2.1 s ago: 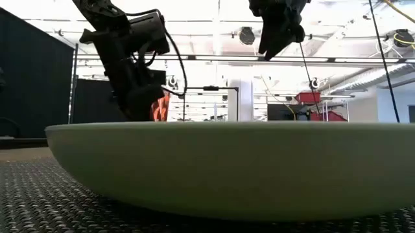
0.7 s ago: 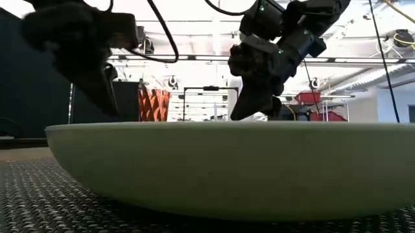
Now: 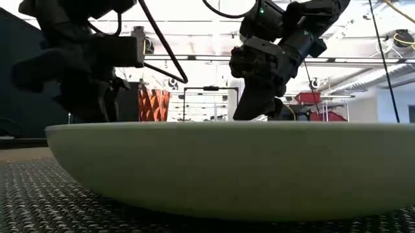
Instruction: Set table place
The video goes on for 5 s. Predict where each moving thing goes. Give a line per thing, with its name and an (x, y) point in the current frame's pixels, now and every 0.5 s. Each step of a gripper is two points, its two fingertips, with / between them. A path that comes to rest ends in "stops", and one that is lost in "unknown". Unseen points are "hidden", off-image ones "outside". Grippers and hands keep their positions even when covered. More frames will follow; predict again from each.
left gripper: (104, 138)/(117, 134) (102, 148)/(117, 141) (106, 149)/(117, 144) (111, 148)/(120, 143) (105, 144)/(119, 139) (107, 141)/(119, 137) (107, 133)/(115, 130) (103, 125)/(108, 124) (96, 133)/(101, 131) (93, 136)/(97, 133) (95, 129)/(98, 126)
right gripper: (232, 120)/(236, 123) (233, 122)/(237, 125) (234, 123)/(238, 126) (234, 123)/(238, 126) (234, 123)/(238, 126) (234, 123)/(238, 126) (234, 123)/(238, 126) (235, 123)/(239, 126) (236, 124)/(240, 127) (235, 120)/(238, 122) (227, 113)/(231, 116)

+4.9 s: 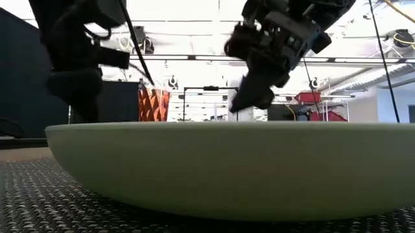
left gripper: (95, 132)/(97, 129) (96, 120)/(99, 117) (95, 120)/(102, 115) (91, 151)/(111, 143) (98, 155)/(118, 147) (100, 155)/(116, 148) (96, 155)/(110, 149) (91, 155)/(103, 149) (80, 88)/(86, 85) (71, 113)/(84, 109) (62, 142)/(84, 136)
right gripper: (230, 110)/(233, 113) (222, 120)/(228, 123) (231, 136)/(245, 141) (237, 148)/(277, 155) (230, 149)/(269, 156) (230, 149)/(268, 157) (231, 150)/(266, 156) (231, 150)/(264, 156) (231, 150)/(264, 156) (229, 149)/(259, 155) (228, 149)/(256, 155)

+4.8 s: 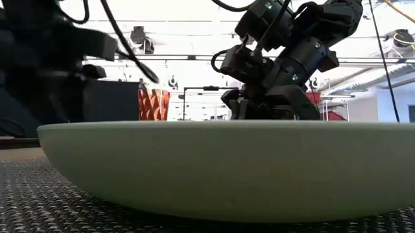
pale green shallow bowl: (245, 171) (245, 171) (245, 171) (245, 171) (234, 169) (229, 168) stops
dark woven placemat: (204, 197) (204, 197) (204, 197) (204, 197) (199, 196) stops
dark cloth napkin: hidden hidden hidden hidden hidden (178, 132) (171, 123) (175, 120) (181, 117) (188, 116) (193, 119)
left gripper: (65, 137)/(83, 132) (57, 152)/(86, 146) (56, 157)/(88, 150) (61, 160)/(90, 153) (69, 157)/(85, 152) (86, 144)/(91, 142) (115, 106)/(120, 104) (124, 106)/(128, 104) (132, 100)/(136, 99) (144, 97)/(147, 95) (152, 103)/(155, 102)
right gripper: (228, 149)/(255, 155) (230, 150)/(257, 155) (230, 150)/(257, 155) (230, 150)/(257, 155) (227, 146)/(248, 151) (215, 116)/(220, 120) (224, 111)/(228, 115) (226, 107)/(229, 111) (231, 103)/(234, 107) (237, 105)/(240, 109) (241, 112)/(244, 115)

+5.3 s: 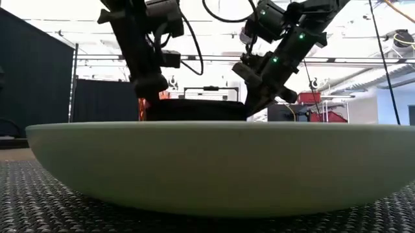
dark cloth napkin: (195, 122) (196, 124) (195, 124) (195, 124) (194, 124) (193, 125) (189, 127) (187, 129) (185, 130) (188, 127) (193, 126)
right gripper: (243, 115)/(246, 118) (243, 116)/(248, 118) (244, 117)/(255, 118) (250, 115)/(261, 115) (241, 86)/(247, 92) (237, 93)/(241, 96) (224, 111)/(228, 115) (217, 129)/(222, 134) (219, 136)/(222, 140) (211, 120)/(214, 122) (217, 108)/(220, 110)

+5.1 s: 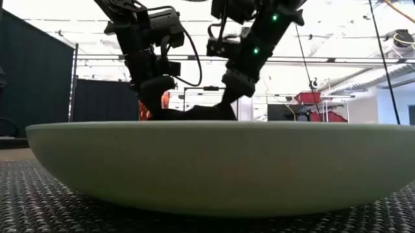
left gripper: (158, 117)/(156, 115) (158, 118)/(156, 115) (159, 118)/(157, 116) (159, 118)/(157, 116) (157, 130)/(154, 127) (152, 138)/(150, 134) (153, 134)/(151, 130) (163, 118)/(160, 115) (174, 113)/(170, 112) (176, 123)/(172, 121) (182, 131)/(176, 127)
right gripper: (219, 107)/(222, 109) (226, 115)/(230, 116) (227, 118)/(231, 120) (228, 121)/(231, 123) (232, 132)/(235, 134) (232, 133)/(235, 135) (229, 131)/(235, 134) (229, 131)/(235, 133) (229, 128)/(235, 129) stops

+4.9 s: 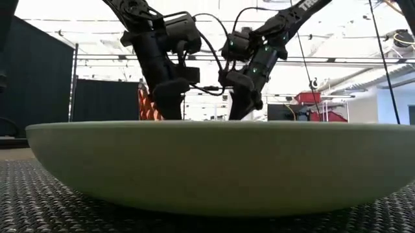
left gripper: (178, 132)/(173, 128) (193, 131)/(185, 128) (196, 145)/(188, 141) (196, 144)/(191, 140) (200, 122)/(197, 120) (195, 117)/(196, 115) (181, 131)/(186, 128) (171, 144)/(180, 140) (166, 152)/(178, 148) (163, 154)/(174, 150) (161, 154)/(171, 150)
right gripper: (228, 122)/(233, 124) (235, 136)/(244, 137) (237, 138)/(246, 140) (247, 139)/(253, 140) (248, 122)/(253, 124) (242, 116)/(248, 116) (238, 127)/(246, 127) (239, 140)/(249, 141) (240, 149)/(250, 151) stops

